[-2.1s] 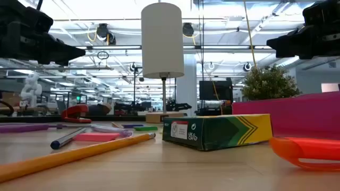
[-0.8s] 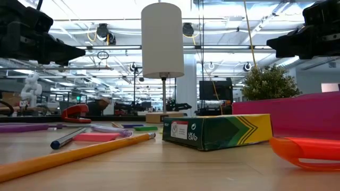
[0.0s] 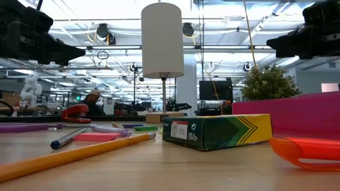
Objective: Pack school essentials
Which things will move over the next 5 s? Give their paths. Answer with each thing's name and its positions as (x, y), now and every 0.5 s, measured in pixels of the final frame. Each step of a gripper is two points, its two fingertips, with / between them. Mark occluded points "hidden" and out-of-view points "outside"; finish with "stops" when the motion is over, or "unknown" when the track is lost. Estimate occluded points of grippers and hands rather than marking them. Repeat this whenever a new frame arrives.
robot's left gripper: (84, 53)/(82, 53) (84, 53)/(82, 53) (84, 53)/(82, 53) (84, 52)/(82, 52) (84, 51)/(83, 50) (79, 26)/(79, 26) outside outside outside outside (57, 1)/outside
robot's right gripper: (269, 48)/(269, 48) (269, 48)/(269, 48) (269, 48)/(269, 48) (269, 48)/(269, 48) (269, 48)/(269, 48) (269, 48)/(269, 48) (269, 48)/(269, 48) (269, 48)/(269, 48) (268, 29)/(268, 29) (253, 4)/(253, 4) outside

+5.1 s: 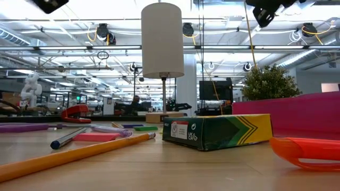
robot's left gripper: (39, 5)/(37, 3) outside outside outside outside outside (14, 101)/(13, 102) outside outside outside outside
robot's right gripper: outside outside outside outside outside (240, 6)/(240, 6) (215, 15)/(215, 15) (211, 27)/(211, 27) (210, 27)/(210, 27) (210, 25)/(210, 25) (211, 23)/(211, 23)

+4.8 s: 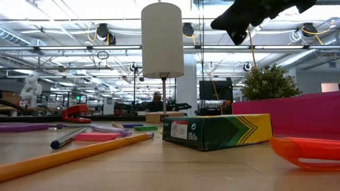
dark grey pencil: hidden hidden hidden hidden (7, 132) (74, 78) (127, 48) (151, 39) (161, 37) (171, 35) (184, 30)
dark blue pencil: (69, 137) (69, 137) (69, 137) (69, 137) (68, 137) (62, 138) stops
robot's left gripper: outside outside outside outside outside (41, 73)/(36, 74) (104, 43)/(101, 45) (132, 37)/(130, 39) (146, 32)/(144, 35) (146, 32)/(144, 35) (147, 16)/(142, 29)
robot's right gripper: (211, 23)/(211, 23) (211, 23)/(211, 23) (209, 18)/(209, 18) (198, 12)/(198, 12) (172, 24)/(172, 25) (168, 24)/(167, 33) (166, 17)/(168, 38) (162, 19)/(165, 38) (162, 27)/(164, 43) (163, 36)/(163, 37) (178, 35)/(178, 36)

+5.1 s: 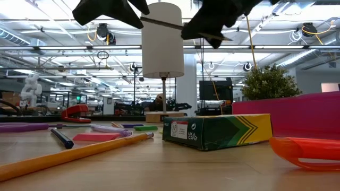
dark grey pencil: (186, 29) (224, 41) (260, 54) (284, 71) hidden hidden hidden hidden hidden hidden hidden
robot's left gripper: (147, 13)/(142, 27) (132, 8)/(130, 17) (129, 22)/(129, 25) (127, 36)/(125, 37) (121, 38)/(118, 40) (129, 33)/(127, 34) (125, 33)/(122, 33) (102, 70)/(95, 74) (60, 95)/(41, 100) (62, 114)/(46, 118) (61, 132)/(46, 137)
robot's right gripper: (184, 34)/(184, 35) (237, 49)/(237, 50) (272, 58)/(272, 59) (298, 86)/(299, 87) (299, 110)/(300, 111) (298, 114)/(302, 115) (295, 102)/(301, 105) (266, 60)/(270, 68) (245, 17)/(245, 29) (238, 19)/(239, 30) (238, 18)/(239, 29)

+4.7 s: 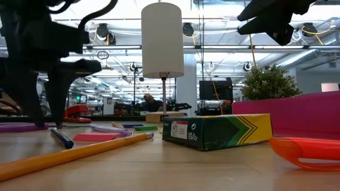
dark blue pencil: (62, 138) (62, 138) (79, 135) (74, 120) (106, 68) (118, 96) (126, 107) (134, 118) (139, 125) (139, 125) (144, 120)
pink eraser: (97, 137) (97, 137) (108, 136) stops
robot's left gripper: (60, 124)/(44, 128) (61, 135)/(47, 139) (57, 135)/(53, 136) (51, 120)/(48, 120) (79, 76)/(77, 76) (120, 32)/(120, 32) (113, 48)/(112, 48) (119, 30)/(106, 16) (153, 82)/(146, 81) (157, 126)/(151, 136) (151, 127)/(150, 128)
robot's right gripper: (238, 19)/(239, 30) (237, 16)/(238, 27) (237, 16)/(238, 27) (237, 16)/(238, 27) (238, 17)/(237, 27) (231, 9)/(230, 19) (226, 4)/(222, 17) (223, 20)/(220, 31) stops

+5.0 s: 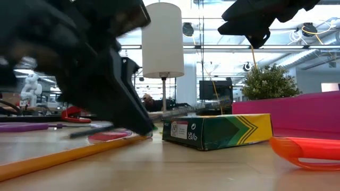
dark blue pencil: (144, 120) hidden hidden hidden hidden hidden hidden hidden hidden (296, 96) hidden
robot's left gripper: (151, 127)/(150, 128) outside outside outside outside outside outside outside outside stops
robot's right gripper: (222, 19)/(219, 31) outside/(211, 11) outside outside outside outside (230, 27)/(231, 28) (266, 74)/(267, 74) (316, 103)/(317, 103) (330, 113)/(332, 113) (336, 114)/(337, 114)

